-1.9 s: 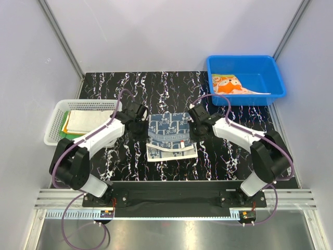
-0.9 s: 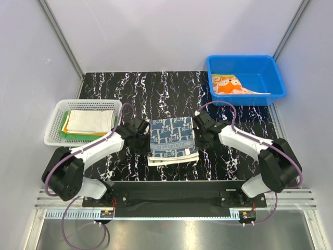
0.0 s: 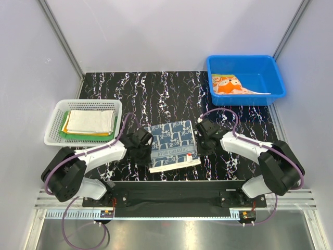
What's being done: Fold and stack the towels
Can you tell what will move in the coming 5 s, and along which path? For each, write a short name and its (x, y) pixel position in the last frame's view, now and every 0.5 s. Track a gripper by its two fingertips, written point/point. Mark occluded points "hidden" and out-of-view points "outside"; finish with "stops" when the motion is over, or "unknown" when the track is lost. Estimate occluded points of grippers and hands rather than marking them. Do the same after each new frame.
blue patterned towel: (173, 146) (174, 146) (173, 148) (174, 148) (174, 148) (174, 148) (174, 148) (173, 147) (172, 145) (172, 145) (173, 132)
robot's left gripper: (151, 166)/(151, 166) (154, 165)/(154, 165) (152, 168)/(153, 168) (150, 151)/(155, 151) (146, 131)/(150, 131) (144, 126)/(151, 129) (143, 127)/(149, 131) (145, 125)/(148, 127) (141, 122)/(145, 124) (146, 122)/(150, 125) (149, 125)/(149, 125)
robot's right gripper: (199, 155)/(199, 155) (201, 152)/(201, 152) (201, 156)/(201, 156) (201, 154)/(203, 154) (193, 153)/(198, 153) (185, 123)/(190, 120) (190, 120)/(192, 118) (189, 122)/(191, 120) stops

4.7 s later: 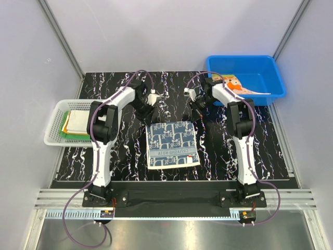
blue patterned towel: (172, 145) (174, 120) (175, 95) (175, 113) (171, 129) (170, 126) (170, 128) (170, 131) (171, 134) stops
robot's left gripper: (147, 125)/(150, 127) (150, 121)/(150, 121) (150, 90)/(150, 90) (154, 108)/(154, 108) (149, 109)/(149, 109) (151, 107)/(151, 107) (148, 107)/(148, 107) (147, 122)/(147, 122) (147, 136)/(147, 136) (145, 132)/(148, 134) (146, 138)/(149, 140)
robot's right gripper: (192, 122)/(192, 122) (193, 120)/(193, 120) (203, 78)/(203, 78) (211, 99)/(211, 99) (198, 111)/(198, 111) (193, 103)/(193, 103) (196, 112)/(196, 112) (197, 126)/(197, 126) (196, 136)/(196, 136) (194, 137)/(196, 136) (192, 142)/(192, 142)

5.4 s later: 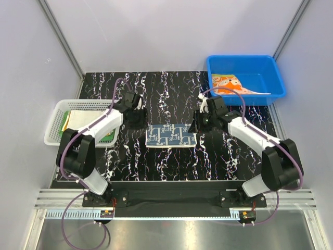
blue patterned towel: (171, 135) (171, 135) (169, 137) (142, 129) (109, 123) (97, 123) (91, 122) stops
robot's left gripper: (140, 129)/(148, 129) (144, 138)/(151, 136) (150, 137)/(150, 137) (128, 121)/(128, 121) (90, 119)/(90, 119) (75, 118)/(75, 118) (62, 113)/(79, 110) (112, 102)/(129, 101) (110, 106)/(129, 104) (112, 115)/(130, 112) (112, 115)/(131, 112)
robot's right gripper: (189, 132)/(193, 131) (189, 129)/(193, 128) (189, 129)/(193, 128) (190, 126)/(194, 125) (189, 126)/(193, 125) (189, 124)/(193, 122) (188, 119)/(202, 116) (223, 64)/(240, 68) (242, 71)/(256, 76) (237, 86)/(245, 91) (236, 87)/(236, 87)

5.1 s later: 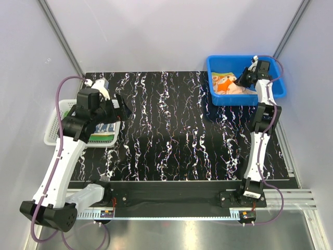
orange fox towel: (231, 85) (222, 82) (211, 78) (194, 123) (185, 147) (185, 147) (185, 147) (185, 147) (185, 139) (185, 105) (189, 115)
robot's left gripper: (113, 115)/(131, 112) (112, 103)/(130, 103) (122, 101)/(138, 101) (125, 115)/(140, 115) (149, 132)/(161, 134) (159, 121)/(169, 122) (165, 124)/(172, 126) (169, 126)/(172, 126) (170, 127)/(170, 127) (156, 70)/(156, 70) (164, 102)/(164, 102)
robot's right gripper: (234, 83)/(234, 83) (237, 54)/(237, 54) (217, 49)/(217, 49) (199, 146)/(202, 146) (197, 130)/(203, 131) (207, 126)/(212, 127) (213, 128)/(217, 129) (209, 128)/(212, 129) (209, 131)/(209, 131) (217, 65)/(217, 65) (231, 98)/(231, 98)

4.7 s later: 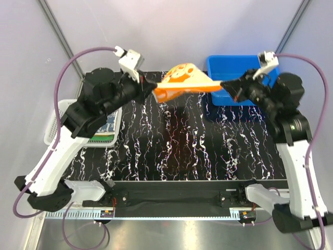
orange fox towel: (185, 83) (190, 130) (182, 127) (174, 123) (174, 136) (174, 140) (174, 141) (172, 142) stops
robot's left gripper: (156, 83)/(156, 83) (160, 96)/(160, 96) (153, 80)/(153, 80) (153, 84)/(153, 84) (154, 108)/(154, 108) (153, 133)/(153, 133) (152, 144)/(152, 144) (144, 148)/(152, 150) (145, 157)/(150, 157) (147, 158)/(150, 158) (149, 158)/(149, 158)
robot's right gripper: (223, 82)/(223, 82) (236, 95)/(236, 95) (204, 83)/(204, 83) (196, 84)/(196, 84) (201, 111)/(201, 111) (199, 137)/(199, 137) (198, 148)/(198, 148) (197, 151)/(200, 151) (194, 156)/(197, 157) stops

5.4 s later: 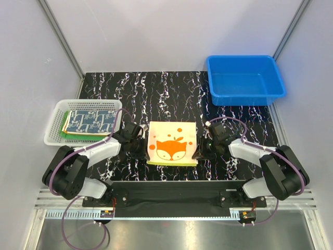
orange fox towel: (172, 144) (173, 143) (173, 134) (174, 131) (174, 137) (174, 142) (173, 145) stops
robot's left gripper: (149, 159)/(149, 159) (152, 147)/(152, 147) (153, 114)/(153, 114) (159, 99)/(159, 99) (154, 125)/(154, 125) (153, 149)/(153, 149) (151, 152)/(151, 152) (149, 154)/(149, 154) (150, 158)/(150, 158) stops
robot's right gripper: (193, 158)/(195, 158) (192, 147)/(192, 147) (190, 105)/(190, 105) (191, 91)/(191, 91) (197, 121)/(197, 121) (195, 147)/(195, 147) (195, 152)/(195, 152) (196, 153)/(196, 153) (197, 158)/(197, 158) (197, 159)/(197, 159) (198, 156)/(198, 156)

